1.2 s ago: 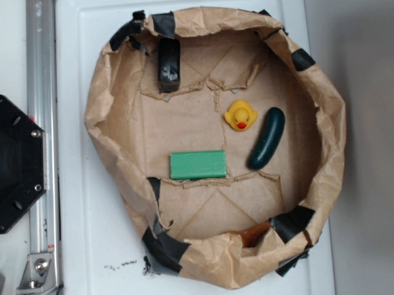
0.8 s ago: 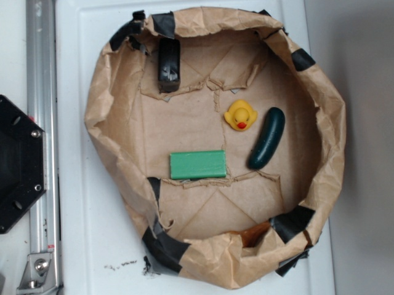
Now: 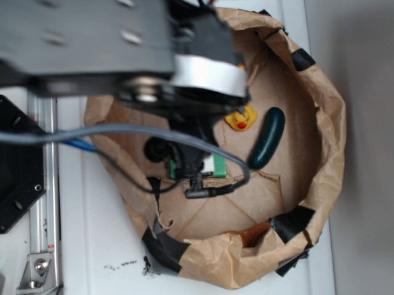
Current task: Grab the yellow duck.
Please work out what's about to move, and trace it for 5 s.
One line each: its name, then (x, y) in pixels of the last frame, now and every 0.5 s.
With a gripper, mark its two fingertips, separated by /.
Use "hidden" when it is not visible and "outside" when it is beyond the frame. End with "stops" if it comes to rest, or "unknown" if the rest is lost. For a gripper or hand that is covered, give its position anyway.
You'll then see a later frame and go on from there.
yellow rubber duck: (241, 115) hidden hidden hidden (241, 123) (234, 119) (234, 119) hidden hidden hidden hidden
green block: (198, 165) (198, 165) (198, 165) (191, 159) (179, 149) (179, 149) (179, 149) (179, 149) (172, 149) (164, 149) (164, 149)
robot's right gripper: (193, 87)/(201, 160) (233, 102)/(235, 160) (253, 132)/(249, 188) (252, 119)/(251, 173) (222, 54)/(228, 108) (235, 57)/(237, 113) (229, 42)/(235, 99) (228, 26)/(240, 81) (230, 55)/(237, 108) (219, 100)/(219, 151) (236, 104)/(234, 157)

